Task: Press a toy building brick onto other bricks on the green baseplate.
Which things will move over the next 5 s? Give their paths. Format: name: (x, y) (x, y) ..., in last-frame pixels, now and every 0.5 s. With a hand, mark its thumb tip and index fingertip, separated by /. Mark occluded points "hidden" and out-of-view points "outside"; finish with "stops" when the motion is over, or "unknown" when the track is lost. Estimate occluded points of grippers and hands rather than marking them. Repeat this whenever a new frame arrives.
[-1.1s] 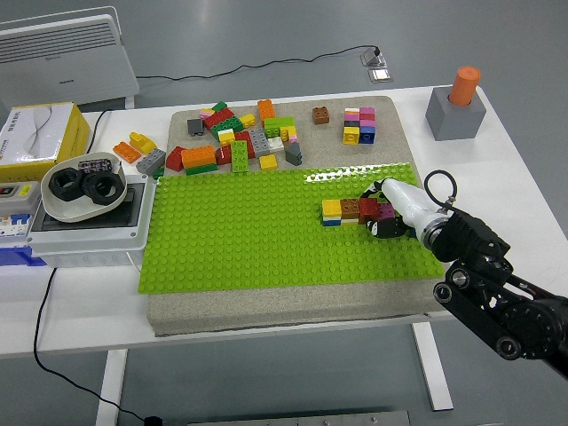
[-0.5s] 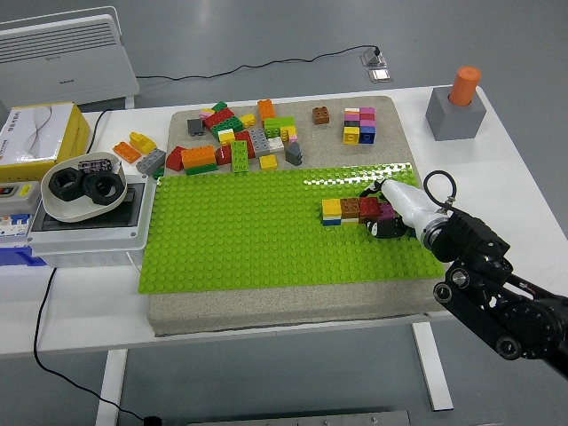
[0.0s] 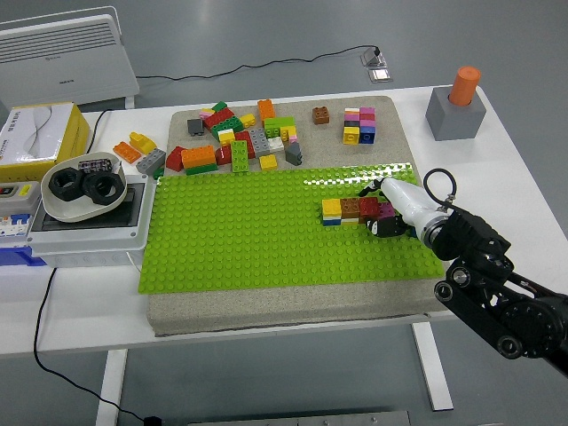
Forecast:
white five-fingered robot hand: (367, 221)/(359, 195) (359, 213)/(358, 164) (351, 214)/(366, 169) (352, 222)/(371, 188) (348, 228)/(367, 197) (346, 231)/(365, 200) stops

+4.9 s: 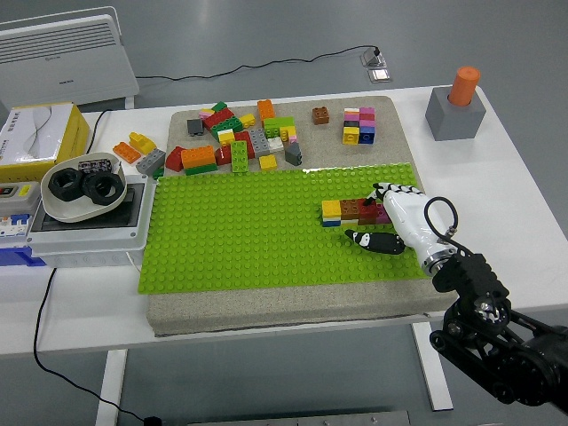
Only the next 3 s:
white five-fingered robot hand: (345, 233)/(365, 204) (345, 233)/(365, 204) (346, 228)/(365, 200) (353, 218)/(372, 192) (374, 199)/(392, 177) (386, 193)/(406, 182) (384, 197)/(410, 187)

